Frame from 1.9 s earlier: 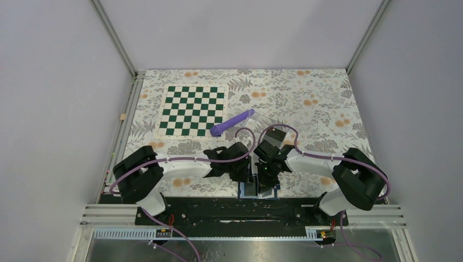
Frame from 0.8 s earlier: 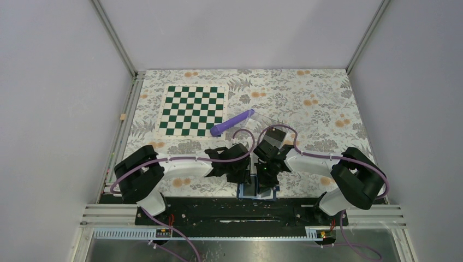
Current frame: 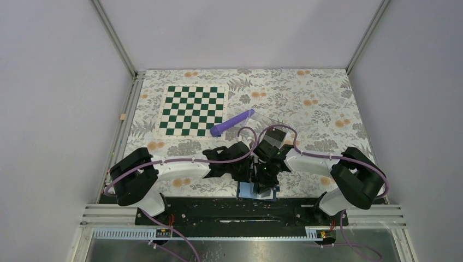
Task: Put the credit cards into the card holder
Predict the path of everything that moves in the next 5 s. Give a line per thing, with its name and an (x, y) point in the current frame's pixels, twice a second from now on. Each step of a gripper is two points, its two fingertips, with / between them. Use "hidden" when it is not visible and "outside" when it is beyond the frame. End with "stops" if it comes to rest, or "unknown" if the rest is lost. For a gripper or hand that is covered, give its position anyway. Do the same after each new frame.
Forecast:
clear plastic card box: (264, 131) (264, 131) (264, 131) (264, 131) (264, 131) (263, 131) (262, 131) (256, 139) (252, 146) stops
black credit card: (276, 134) (276, 134) (276, 134) (276, 134) (276, 134) (275, 134) (273, 134) (266, 141) (263, 148) stops
robot's left gripper: (252, 181)/(256, 182) (252, 184)/(256, 184) (259, 186)/(266, 186) (270, 187)/(277, 187) (268, 168)/(275, 168) (264, 112)/(271, 111) (257, 126)/(266, 125) (250, 138)/(258, 137) (254, 146)/(261, 145) (258, 148)/(265, 148) (251, 149)/(260, 149)
robot's right gripper: (259, 192)/(259, 192) (259, 188)/(259, 188) (272, 178)/(272, 178) (279, 175)/(279, 175) (284, 159)/(286, 160) (280, 135)/(291, 139) (279, 135)/(285, 137) (275, 143)/(276, 144) (272, 153)/(274, 153) stops

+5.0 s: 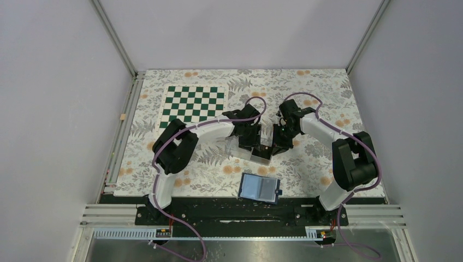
robot's left gripper: (252, 150)/(260, 150) (259, 152)/(267, 152) (257, 155)/(264, 155) (258, 156)/(259, 156) (259, 155)/(259, 155) (265, 151)/(266, 151) (256, 150)/(261, 151) (252, 152)/(256, 153) (258, 153)/(259, 153) stops

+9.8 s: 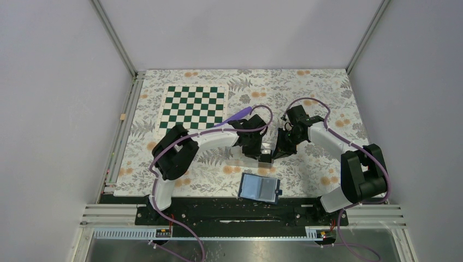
robot's left gripper: (257, 158)/(260, 158) (260, 159)/(260, 159) (264, 156)/(264, 156) (259, 158)/(265, 158) (261, 160)/(261, 160) (261, 159)/(262, 160) (262, 159)/(264, 159) (265, 158)/(267, 158) (269, 157)/(271, 157) (267, 158)/(270, 158) (273, 159)/(275, 159)

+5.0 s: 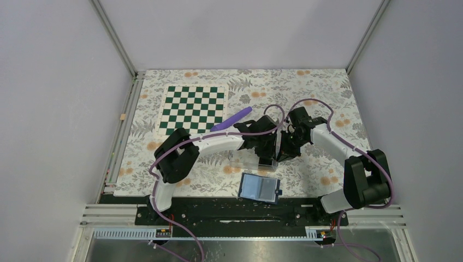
black credit card: (268, 154) (268, 153) (267, 151) (263, 142) (261, 137) (256, 138) (251, 141) (246, 144) (245, 145) (249, 149) (248, 152)
robot's left gripper: (273, 159)/(275, 159) (271, 160)/(271, 160) (266, 152)/(266, 152) (261, 148)/(261, 148) (256, 138)/(256, 139) (253, 142)/(253, 142) (244, 148)/(245, 148) (239, 147)/(240, 147) (238, 145)/(238, 145) (245, 152)/(245, 152) (240, 152)/(240, 152)
robot's right gripper: (277, 160)/(278, 160) (278, 161)/(278, 161) (276, 155)/(280, 156) (275, 150)/(285, 152) (275, 146)/(288, 149) (274, 145)/(288, 149) (274, 147)/(288, 150) (273, 148)/(287, 151) (272, 149)/(286, 151) (270, 146)/(281, 147) (264, 139)/(270, 141)

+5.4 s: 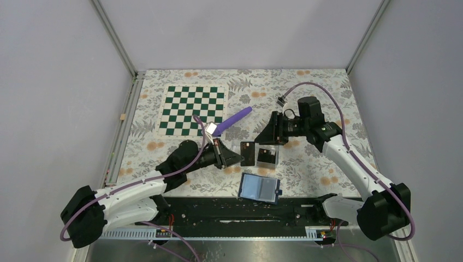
robot's left gripper: (244, 157)/(244, 157) (245, 157)/(245, 157) (245, 158)/(245, 158) (245, 158)/(245, 158) (247, 160)/(247, 160) (248, 160)/(248, 160) (248, 160)/(248, 160) (248, 161)/(248, 161) (249, 162)/(249, 162) stops

